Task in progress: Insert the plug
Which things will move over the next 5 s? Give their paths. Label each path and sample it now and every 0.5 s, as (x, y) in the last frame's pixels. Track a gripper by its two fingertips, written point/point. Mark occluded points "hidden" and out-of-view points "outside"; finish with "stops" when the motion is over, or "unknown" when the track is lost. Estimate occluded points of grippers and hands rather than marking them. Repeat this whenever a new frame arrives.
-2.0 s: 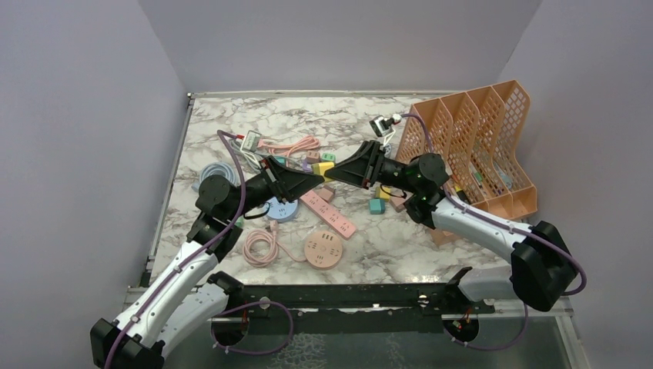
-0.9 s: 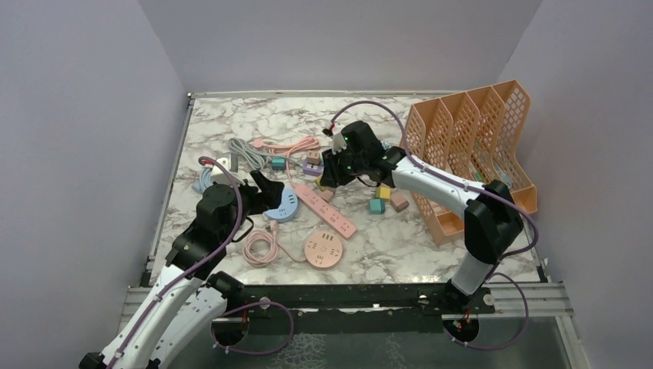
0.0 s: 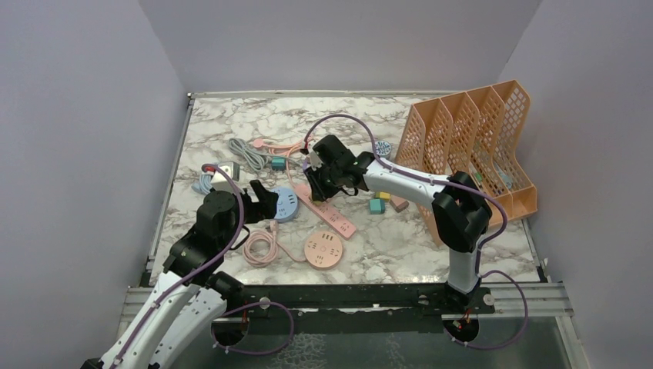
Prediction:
pink plug adapter: hidden hidden hidden hidden hidden hidden (326, 194) (328, 195) (340, 205) (347, 211) hidden
robot's left gripper: (251, 196)/(276, 194) (251, 196)/(276, 194) (248, 196)/(273, 193) (247, 196)/(272, 193) (247, 196)/(272, 193) (248, 197)/(274, 193) (254, 199)/(280, 196) (262, 199)/(286, 196) (266, 198)/(290, 194) (275, 205)/(297, 200) (287, 208)/(307, 203)
robot's right gripper: (314, 198)/(320, 194) (313, 197)/(319, 192) (311, 199)/(317, 194) (311, 204)/(317, 199) (309, 200)/(316, 196) (307, 193)/(323, 187) (325, 185)/(345, 187) (321, 184)/(341, 186) (334, 197)/(353, 197) (343, 209)/(360, 208) (348, 206)/(360, 202)

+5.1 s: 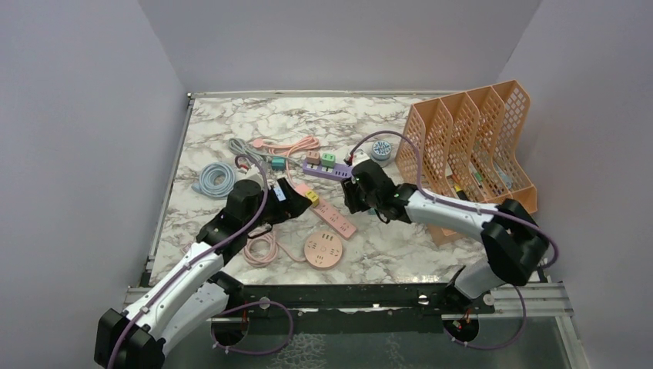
pink plug adapter: hidden (333, 203) (330, 210) hidden (330, 197) (329, 183) (328, 179) (332, 179) (342, 181) (342, 190) (336, 198)
robot's left gripper: (292, 207)/(311, 201) (316, 204)/(329, 200) (323, 209)/(331, 205) (328, 213)/(332, 211) (324, 195)/(327, 195) (325, 180)/(327, 179) (323, 177)/(324, 175) (317, 181)/(319, 178) (285, 183)/(301, 178) (246, 192)/(272, 186) (237, 202)/(265, 196)
robot's right gripper: (347, 201)/(359, 196) (330, 215)/(337, 204) (326, 217)/(330, 206) (324, 220)/(329, 208) (338, 203)/(350, 191) (334, 175)/(340, 175) (327, 182)/(328, 185) (326, 187)/(327, 188) (342, 184)/(348, 182) (344, 193)/(351, 188) (340, 201)/(347, 196)

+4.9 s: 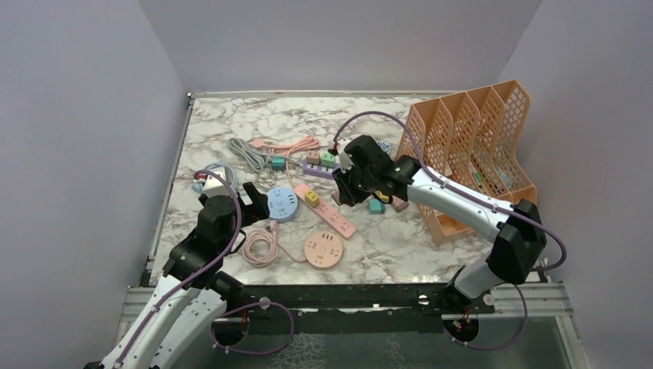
pink plug adapter: (338, 197) (330, 201) hidden hidden hidden hidden hidden hidden hidden (322, 207) (322, 207)
robot's left gripper: (237, 202)/(265, 196) (236, 202)/(264, 196) (236, 202)/(264, 196) (236, 202)/(264, 196) (236, 202)/(264, 196) (236, 202)/(264, 196) (236, 202)/(264, 196) (237, 202)/(265, 196) (239, 201)/(269, 196) (262, 197)/(290, 197) (283, 194)/(307, 195)
robot's right gripper: (341, 200)/(348, 195) (330, 204)/(336, 199) (326, 209)/(332, 204) (325, 209)/(331, 203) (324, 207)/(330, 201) (324, 207)/(330, 202) (323, 209)/(329, 204) (323, 213)/(329, 207) (317, 205)/(330, 196) (361, 198)/(377, 195) (370, 200)/(387, 199)

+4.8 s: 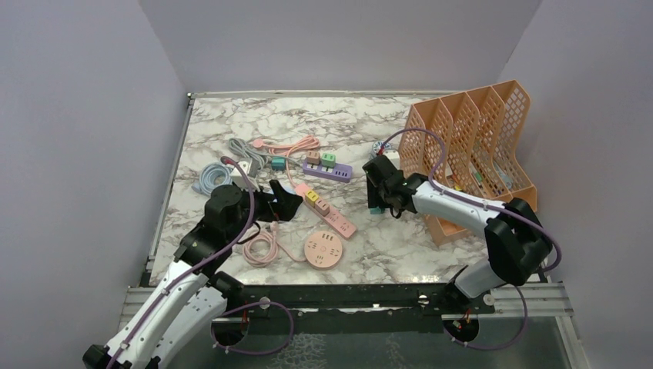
teal plug adapter: (377, 206) (377, 206) (377, 206) (377, 206) (377, 206) (372, 209) (350, 197) (342, 194) (341, 194) (344, 191) (349, 184)
robot's left gripper: (276, 195)/(302, 197) (285, 194)/(309, 195) (288, 195)/(311, 195) (288, 196)/(311, 196) (288, 198)/(310, 197) (289, 198)/(311, 197) (309, 186)/(327, 195) (346, 187)/(354, 211) (348, 188)/(352, 204) (349, 187)/(354, 201) (356, 182)/(361, 195)
robot's right gripper: (373, 200)/(391, 199) (369, 200)/(383, 198) (369, 202)/(386, 200) (369, 201)/(390, 198) (369, 203)/(387, 200) (367, 206)/(381, 204) (344, 192)/(354, 194) (337, 184)/(340, 191) (340, 190)/(342, 198) (345, 184)/(354, 188) (350, 186)/(364, 179)

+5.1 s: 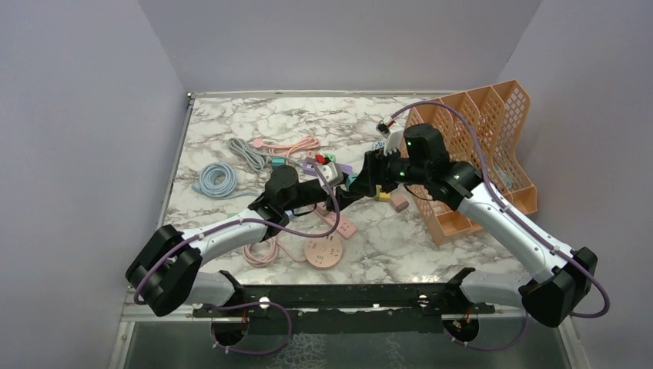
teal plug adapter: (351, 181) (351, 182) (361, 190) (346, 205) (337, 210) (334, 211) (333, 212) (333, 213) hidden hidden (333, 215)
robot's left gripper: (359, 180)/(364, 193) (358, 181)/(364, 194) (322, 170)/(343, 189) (271, 177)/(302, 182) (252, 196)/(283, 198) (250, 196)/(282, 198) (251, 197)/(283, 198) (251, 197)/(283, 198) (252, 197)/(283, 198) (255, 197)/(287, 199) (274, 185)/(304, 194)
robot's right gripper: (350, 187)/(365, 180) (354, 185)/(359, 184) (361, 192)/(367, 190) (346, 210)/(351, 206) (337, 214)/(341, 209) (334, 215)/(338, 209) (335, 216)/(339, 211) (333, 217)/(337, 212) (331, 218)/(337, 213) (329, 217)/(342, 208) (340, 189)/(360, 182)

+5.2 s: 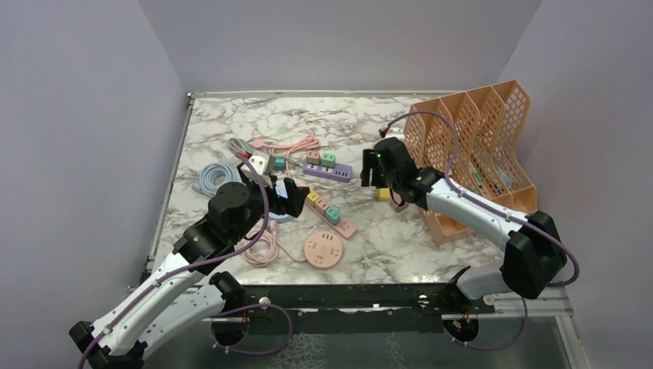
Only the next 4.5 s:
yellow plug adapter: (384, 193) (384, 193) (374, 195) (364, 197) (358, 201) (353, 206) stops
robot's left gripper: (278, 177)/(308, 187) (295, 172)/(323, 185) (302, 176)/(328, 188) (321, 203)/(341, 207) (338, 197)/(354, 194) (348, 198)/(357, 195) (349, 201)/(355, 199) (343, 194)/(348, 194) (350, 194)/(353, 195) (349, 195)/(352, 197)
robot's right gripper: (362, 175)/(383, 174) (377, 186)/(396, 187) (374, 189)/(387, 189) (362, 191)/(373, 190) (354, 199)/(362, 195) (352, 201)/(359, 195) (349, 204)/(361, 197) (356, 199)/(369, 193) (354, 199)/(361, 196) (354, 202)/(356, 198)

